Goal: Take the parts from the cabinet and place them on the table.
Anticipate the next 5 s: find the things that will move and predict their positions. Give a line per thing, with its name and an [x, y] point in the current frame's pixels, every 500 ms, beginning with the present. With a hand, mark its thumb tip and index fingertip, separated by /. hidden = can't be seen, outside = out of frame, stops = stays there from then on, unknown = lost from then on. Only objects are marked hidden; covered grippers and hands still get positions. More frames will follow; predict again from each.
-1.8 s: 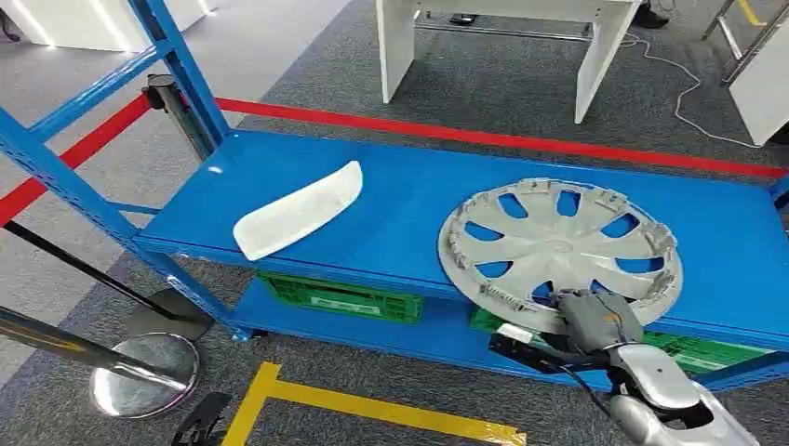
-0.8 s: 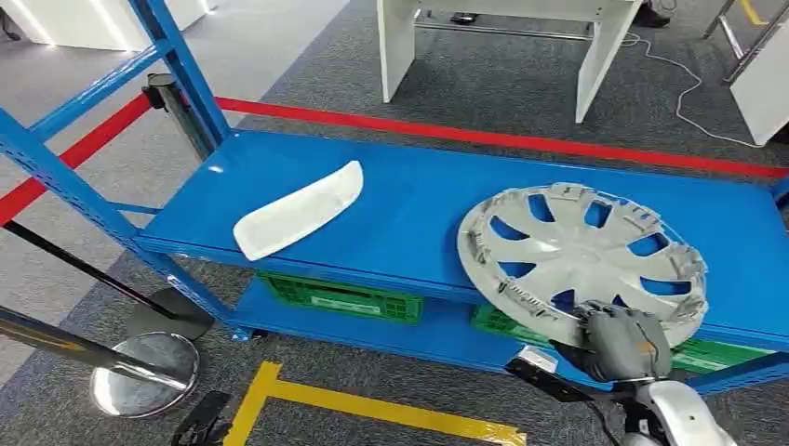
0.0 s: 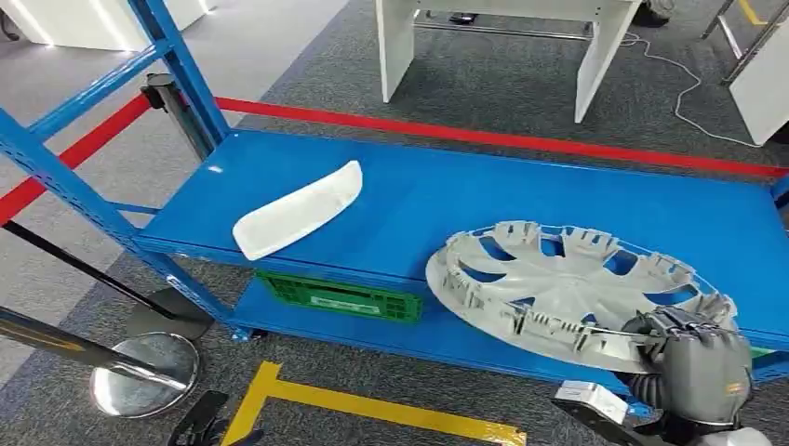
gray plastic hubcap: [583, 298] [577, 312] [588, 311] [600, 311] [610, 310] [613, 311] [612, 312] [613, 312] [610, 312] [604, 314] [599, 318]
right robot hand: [623, 350]/[625, 326] [657, 366]/[657, 336] [678, 372]/[679, 343] [698, 378]/[700, 350] [716, 383]/[718, 356] [718, 383]/[721, 356] [717, 385]/[720, 358] [718, 385]/[721, 358] [715, 384]/[719, 356] [711, 386]/[714, 357] [707, 390]/[710, 361]
left robot hand: [258, 434]/[218, 394] [243, 413]/[223, 393] [237, 411]/[220, 393] [231, 409]/[218, 392] [227, 408]/[217, 392] [227, 410]/[221, 392] [215, 418]/[219, 392] [221, 411]/[217, 391] [231, 403]/[219, 391] stops

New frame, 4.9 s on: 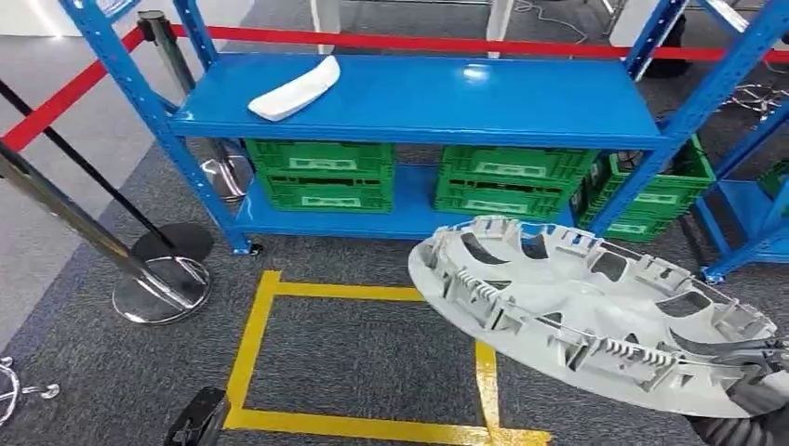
gray plastic hubcap: [599, 317] [599, 322] [611, 335] [618, 339] [619, 343] [622, 342] [626, 337] [625, 337] [628, 344] [636, 345] [638, 342]
right robot hand: [708, 389]/[710, 361] [705, 392]/[708, 362] [722, 410]/[727, 381] [734, 418]/[739, 390] [738, 424]/[745, 397] [740, 424]/[747, 397] [745, 421]/[752, 394] [745, 422]/[753, 395] [749, 430]/[756, 404] [757, 432]/[766, 406] [761, 430]/[771, 405]
left robot hand: [224, 404]/[216, 391] [226, 405]/[216, 392] [229, 401]/[222, 386] [231, 402]/[224, 386] [227, 404]/[221, 387] [231, 409]/[227, 389] [234, 409]/[231, 390] [243, 405]/[237, 389] [240, 409]/[235, 391] [249, 410]/[243, 394] [247, 408]/[240, 391]

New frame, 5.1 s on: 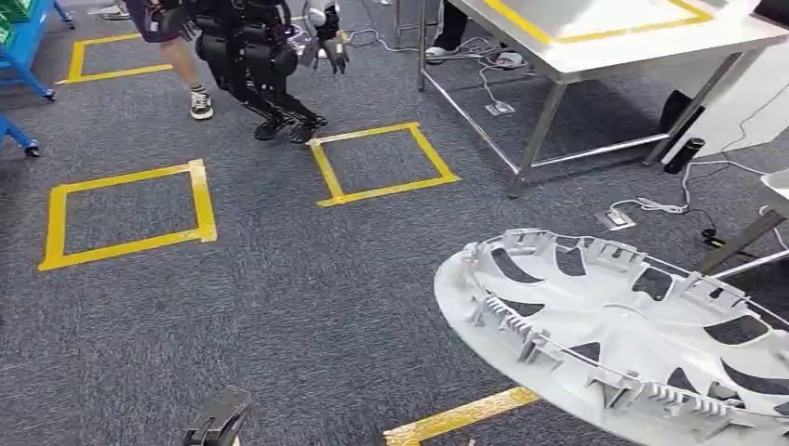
gray plastic hubcap: [639, 341] [639, 340] [639, 336] [639, 336] [642, 335] [639, 349] [637, 362] [642, 356] [644, 348] [641, 348] [638, 351]
right robot hand: [762, 430]/[772, 404] [762, 429]/[772, 403] [762, 425]/[772, 399] [762, 424]/[772, 398] [761, 418]/[774, 394] [737, 403]/[767, 387] [712, 388]/[761, 380] [702, 382]/[760, 375] [701, 384]/[762, 374] stops

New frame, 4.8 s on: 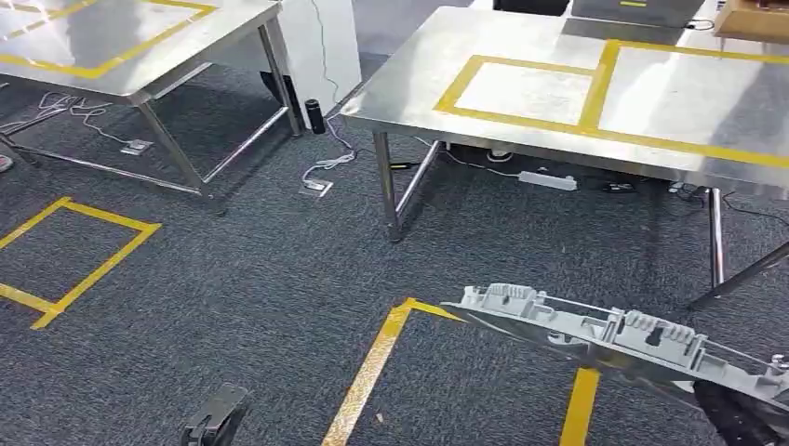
gray plastic hubcap: [640, 350] [635, 354] [634, 355] [633, 356] [630, 357] [633, 360] [638, 357] [660, 351] [676, 346] [689, 346] [760, 338]
right robot hand: [699, 387]/[761, 376] [694, 387]/[756, 376] [694, 389]/[756, 377] [694, 390]/[756, 379] [692, 390]/[754, 378] [699, 393]/[760, 382] [705, 390]/[765, 379] [737, 383]/[785, 370] [758, 381]/[787, 367] [773, 379]/[787, 367] outside

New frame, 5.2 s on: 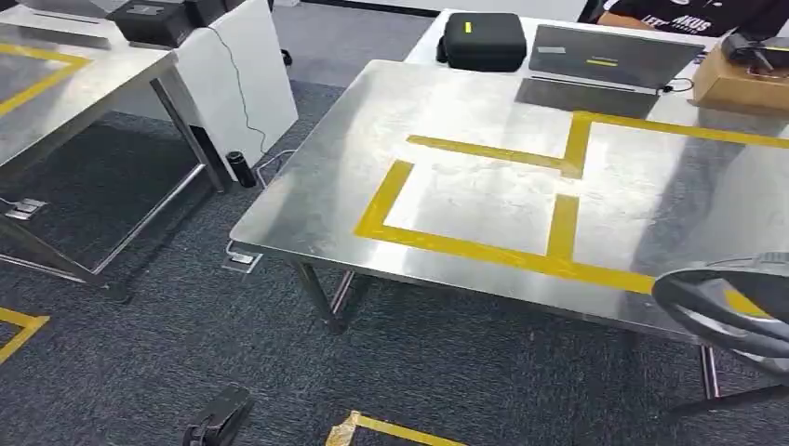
gray plastic hubcap: [787, 335] [787, 344] [787, 343] [787, 345] [787, 342] [787, 340] [787, 339] [787, 339] [787, 336] [787, 329] [787, 313]

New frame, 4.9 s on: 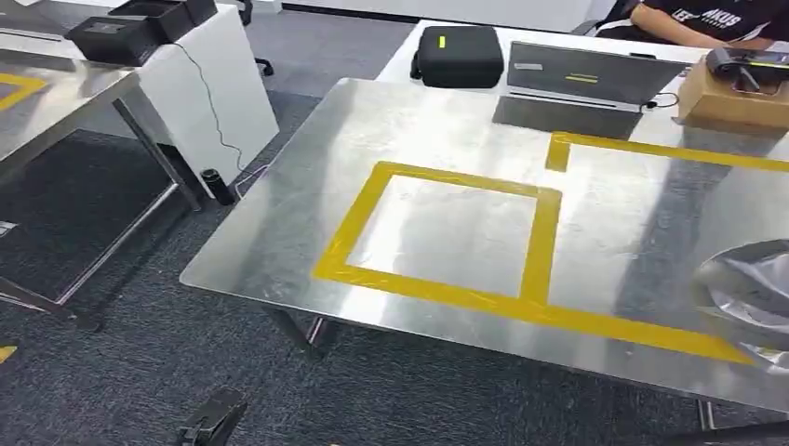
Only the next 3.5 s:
gray plastic hubcap: [787, 313] hidden hidden hidden hidden [787, 201] [787, 192] [787, 191]

